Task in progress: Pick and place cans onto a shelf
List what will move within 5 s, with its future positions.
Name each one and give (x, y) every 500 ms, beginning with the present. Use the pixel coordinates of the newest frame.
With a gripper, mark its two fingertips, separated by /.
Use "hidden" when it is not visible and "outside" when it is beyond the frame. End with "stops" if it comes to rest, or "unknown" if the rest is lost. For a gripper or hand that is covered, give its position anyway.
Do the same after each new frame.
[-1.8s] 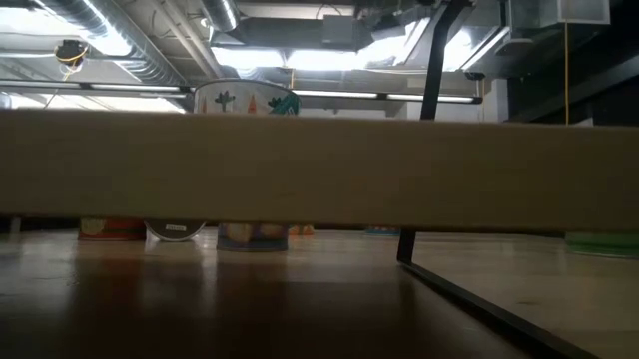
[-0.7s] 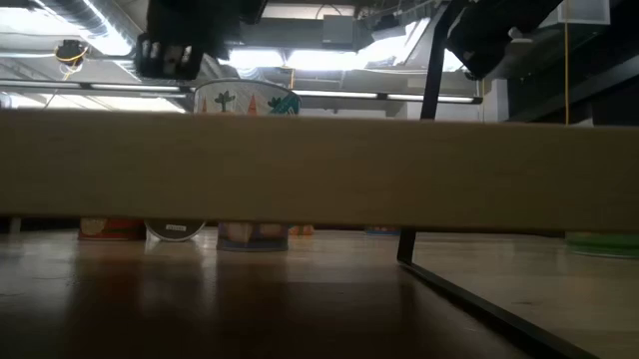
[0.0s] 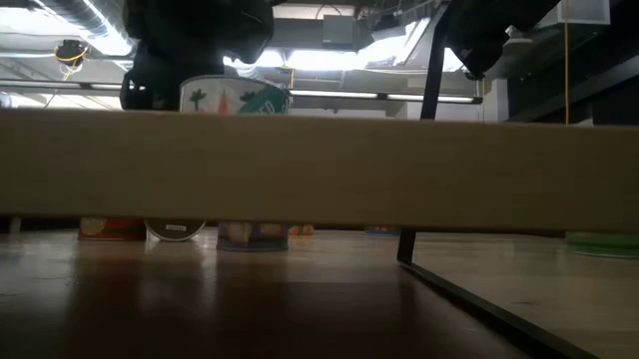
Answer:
white and teal carrot can: (235, 130) (205, 89) (180, 38) hidden hidden hidden hidden hidden hidden hidden hidden
left gripper: (165, 125)/(235, 120) (145, 86)/(232, 79) (112, 35)/(235, 25) outside outside outside outside outside outside outside outside

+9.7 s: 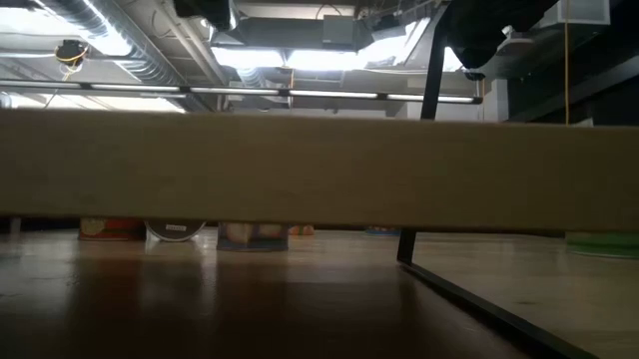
red and yellow pineapple can: (114, 189) (114, 189) (114, 189) (114, 189) (114, 189) (114, 189) (114, 189) (115, 189) (124, 179) (155, 140) (205, 74)
can with silver end and white sticker: (176, 211) (176, 211) (176, 211) (175, 211) (174, 211) (174, 211) (174, 211) (175, 211) (197, 211) (220, 211) (214, 211)
left gripper: (222, 30)/(208, 22) (161, 78)/(170, 58) (98, 135)/(112, 130) (100, 151)/(115, 146) (102, 167)/(119, 162) (105, 179)/(121, 175) (108, 176)/(120, 173) (110, 173)/(119, 171) (118, 151)/(126, 149) (144, 103)/(151, 100) (177, 32)/(184, 30)

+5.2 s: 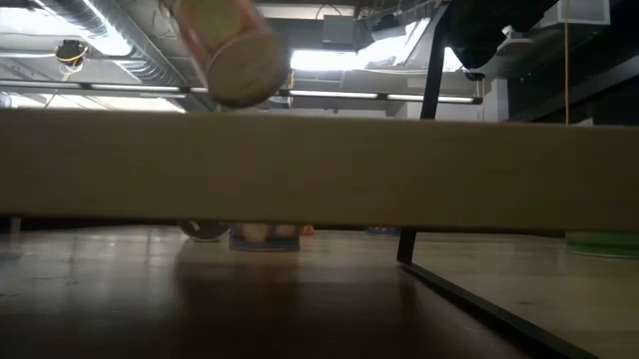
red and yellow pineapple can: (228, 44) (247, 34) (226, 60) (217, 73) (222, 77) (216, 62) (201, 58) (182, 64) (167, 71) (160, 77) (171, 79)
can with silver end and white sticker: (207, 211) (166, 211) (130, 210) (117, 210) (120, 210) (149, 210) (190, 211) (209, 211) (205, 211) (177, 211) (138, 210)
left gripper: (190, 0)/(198, 0) outside outside (175, 3)/(176, 2) (175, 11)/(153, 7) (162, 0)/(146, 0) outside outside (126, 1)/(145, 0) (121, 5)/(145, 0) (123, 10)/(180, 2)

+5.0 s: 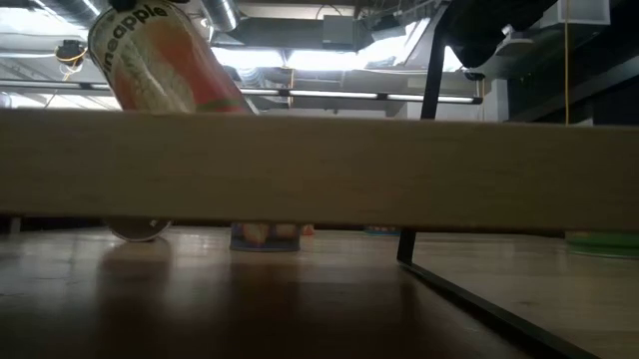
red and yellow pineapple can: (171, 79) (203, 102) (220, 90) (247, 74) (292, 66) (308, 68) (323, 71) (329, 76) (329, 79) (342, 82) (348, 84)
can with silver end and white sticker: (138, 210) (120, 210) (134, 210) (164, 211) (198, 211) (203, 211) (192, 211) (163, 211) (135, 211) (132, 210) (157, 211)
left gripper: (123, 10)/(180, 2) (140, 15)/(195, 0) (141, 11)/(195, 0) outside outside outside (192, 52)/(238, 30) (199, 64)/(240, 43) (203, 72)/(243, 50) (223, 83)/(253, 61) (229, 98)/(262, 75)
right gripper: (451, 47)/(474, 68) (451, 47)/(474, 68) (451, 47)/(474, 68) (451, 47)/(474, 68) (457, 53)/(481, 77) (470, 74)/(493, 98) (483, 99)/(501, 116) (485, 104)/(503, 120) stops

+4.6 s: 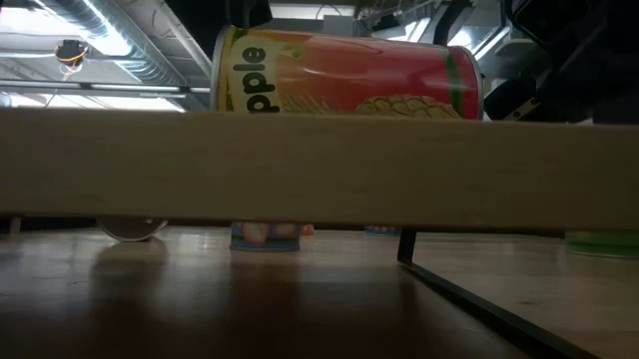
red and yellow pineapple can: (345, 83) (348, 85) (357, 85) (362, 77) (359, 39) (334, 1) (270, 2) (232, 21) (219, 37) (211, 50) (183, 44)
can with silver end and white sticker: (133, 210) (163, 211) (191, 211) (207, 211) (197, 211) (171, 211) (143, 211) (131, 210) (150, 211) (175, 211) (200, 211)
left gripper: (228, 86)/(256, 64) (229, 101)/(264, 78) (236, 111)/(274, 87) (239, 113)/(282, 86) (235, 112)/(285, 80) outside outside outside outside outside outside

